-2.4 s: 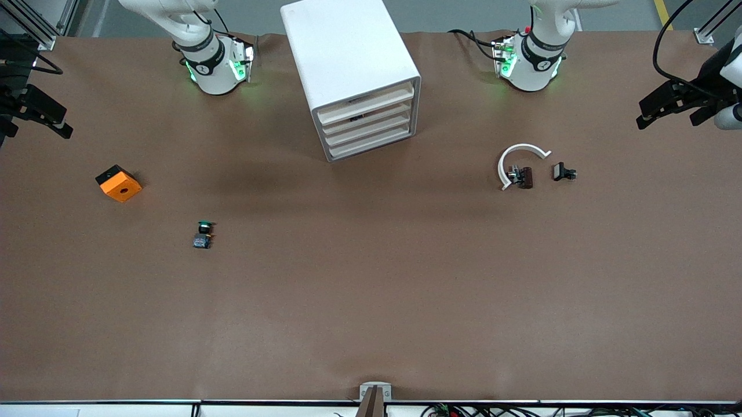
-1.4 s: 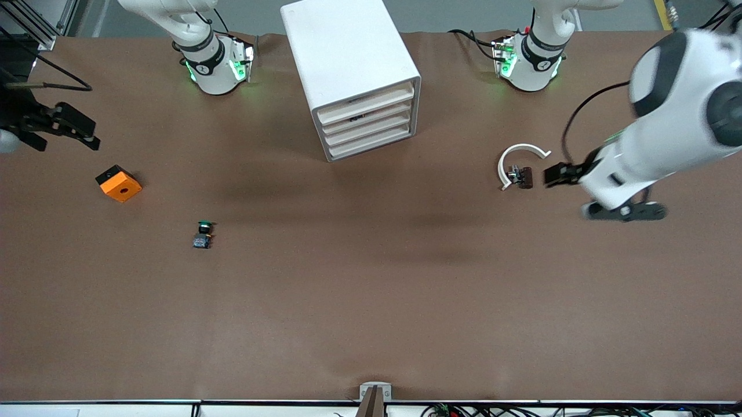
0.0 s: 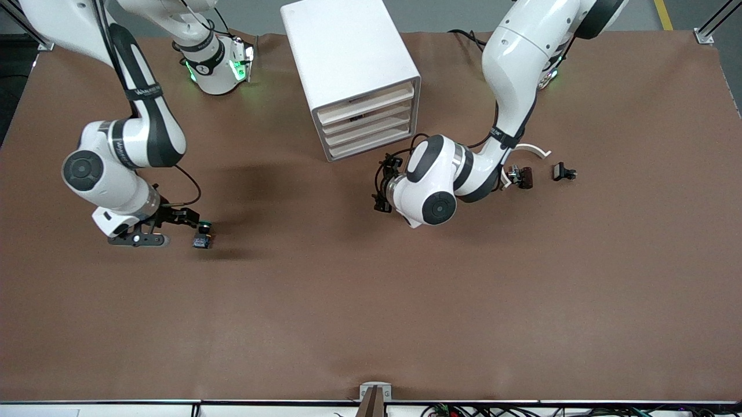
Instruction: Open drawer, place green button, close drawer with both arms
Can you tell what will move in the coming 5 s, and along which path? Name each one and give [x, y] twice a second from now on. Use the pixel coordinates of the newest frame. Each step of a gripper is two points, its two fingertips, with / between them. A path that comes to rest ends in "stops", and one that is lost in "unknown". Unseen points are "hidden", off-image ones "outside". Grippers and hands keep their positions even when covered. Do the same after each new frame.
green push button: [203, 235] [203, 235] [203, 235] [202, 236] [201, 237] [201, 239] [201, 240] [202, 240] [206, 234] [230, 216] [276, 200]
white drawer: [358, 105] [358, 105] [358, 105] [358, 105] [358, 105] [358, 105] [358, 105] [358, 105] [364, 120] [370, 137] [371, 140]
robot's left gripper: [374, 194]/[380, 164] [370, 176]/[375, 148] [368, 167]/[373, 141] [369, 161]/[370, 142] [371, 155]/[370, 140] [368, 145]/[367, 132] [365, 137]/[363, 126] [364, 131]/[363, 127] [369, 150]/[369, 146] [375, 171]/[374, 166] [384, 194]/[381, 178]
robot's right gripper: [160, 225]/[193, 225] [181, 237]/[211, 238] [187, 240]/[215, 240] [196, 238]/[210, 238] [195, 240]/[209, 241] [194, 241]/[208, 241] [194, 242]/[208, 242] [195, 241]/[209, 241] [199, 235]/[213, 237] [226, 217]/[241, 223] [309, 182]/[322, 191]

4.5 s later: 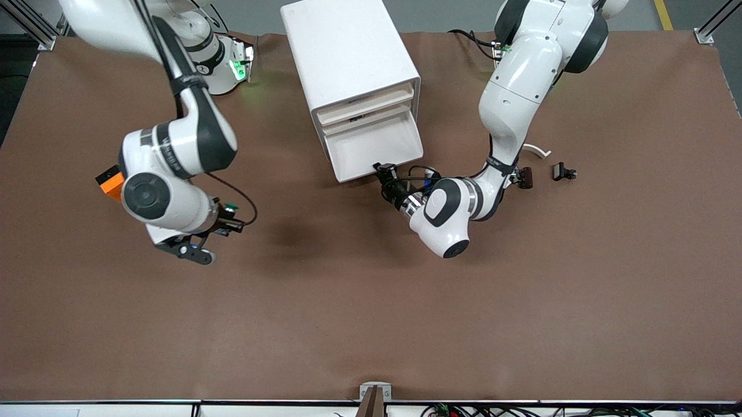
green push button: [226, 218] [272, 201] [319, 184] [365, 167] [373, 166] stops
robot's left gripper: [375, 170]/[374, 165] [383, 192]/[380, 177] [401, 217]/[396, 190] [448, 232]/[447, 196] [516, 240]/[536, 207] [567, 213]/[610, 199] [609, 182]/[656, 173] [619, 153]/[667, 145] [602, 142]/[651, 136] [509, 213]/[548, 207] [430, 232]/[462, 222]
robot's right gripper: [221, 219]/[236, 225] [305, 183]/[318, 192] [336, 179]/[346, 191] [359, 165]/[365, 179] [368, 159]/[374, 172] [372, 160]/[378, 172] [371, 149]/[384, 174] [358, 147]/[371, 177] [329, 143]/[342, 178] [247, 137]/[279, 163] [143, 162]/[182, 171]

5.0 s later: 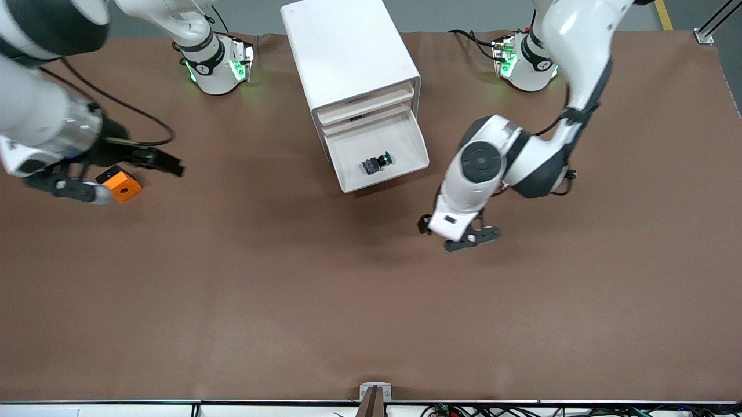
green push button: [377, 163] [377, 163] [377, 163] [372, 150] [366, 132] hidden hidden hidden hidden hidden hidden
white drawer: [374, 147] [374, 147] [374, 147] [370, 134] [363, 117] [361, 112] [359, 108] stops
robot's left gripper: [431, 232]/[463, 223] [401, 213]/[430, 204] [380, 189]/[408, 181] [372, 174]/[400, 166] [364, 157]/[392, 150] [356, 143]/[384, 136] [360, 149]/[388, 142] [408, 201]/[439, 187] [496, 228]/[529, 208] [587, 221]/[627, 201] [649, 176]/[697, 162]
robot's right gripper: [145, 161]/[184, 171] [76, 182]/[119, 183] [49, 152]/[95, 152] [30, 132]/[80, 133] [28, 127]/[79, 128] [31, 126]/[81, 127] [32, 125]/[82, 126] [31, 125]/[81, 125] stops

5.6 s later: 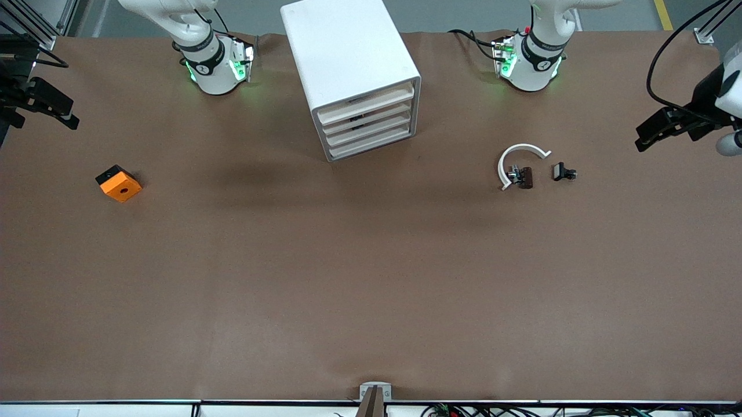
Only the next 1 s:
robot's left gripper: [639, 148]/[688, 137] [632, 137]/[682, 129] [618, 133]/[668, 128]

